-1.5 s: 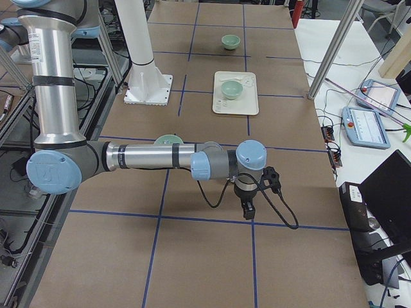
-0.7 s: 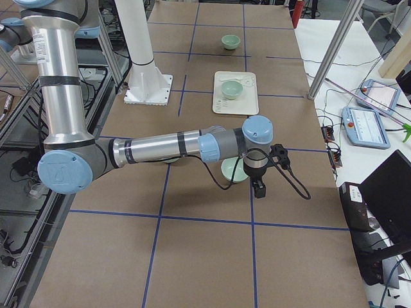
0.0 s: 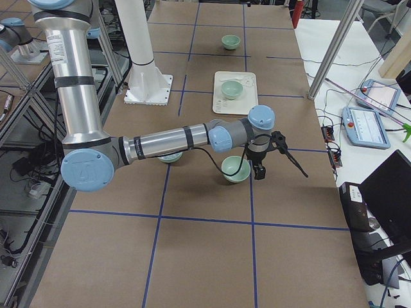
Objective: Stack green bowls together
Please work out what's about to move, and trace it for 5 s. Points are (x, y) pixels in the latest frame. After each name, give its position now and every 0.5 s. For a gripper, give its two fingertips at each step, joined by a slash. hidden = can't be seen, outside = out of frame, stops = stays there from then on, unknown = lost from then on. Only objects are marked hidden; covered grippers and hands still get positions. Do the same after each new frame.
green bowl: (231, 42) (231, 42) (231, 42) (236, 47) (242, 52) (248, 58) (239, 75) (233, 85) stops
robot's left gripper: (252, 4)/(248, 8) (243, 20)/(241, 25) (233, 34)/(232, 39) (231, 41)/(231, 41) (241, 42)/(241, 42) (246, 55)/(247, 55) (235, 77)/(235, 78) (232, 81)/(232, 81) (232, 81)/(232, 81) (232, 81)/(232, 82) (237, 71)/(238, 77)
robot's right gripper: (250, 159)/(257, 177) (252, 148)/(258, 166) (253, 147)/(259, 164) (253, 147)/(259, 164) stops

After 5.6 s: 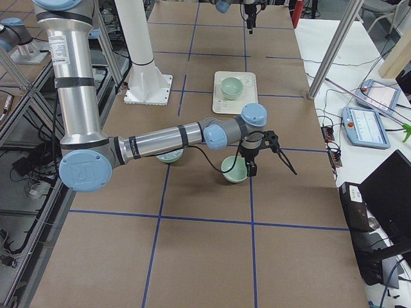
green bowl: (236, 169) (236, 169) (236, 169) (237, 166) (240, 159) (243, 150) (239, 122) (236, 93) (234, 82) stops
robot's left gripper: (254, 28)/(251, 34) outside outside stops
robot's right gripper: (244, 157)/(249, 175) (240, 162)/(245, 180) (239, 165)/(244, 183) (238, 170)/(241, 186) (237, 176)/(238, 182) (245, 161)/(245, 161) (252, 111)/(252, 112) (239, 88)/(239, 89) (232, 89)/(232, 89) (230, 93)/(230, 93) (237, 89)/(237, 98)

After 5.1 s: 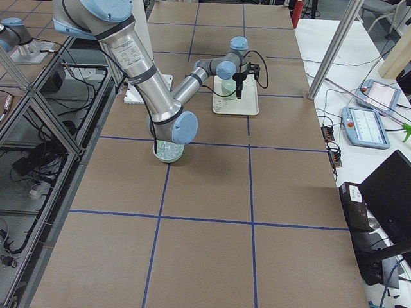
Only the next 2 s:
robot's right gripper: (240, 89)/(239, 99) (259, 111)/(264, 125) (250, 167)/(259, 185) (235, 189)/(241, 210) (232, 192)/(237, 213)

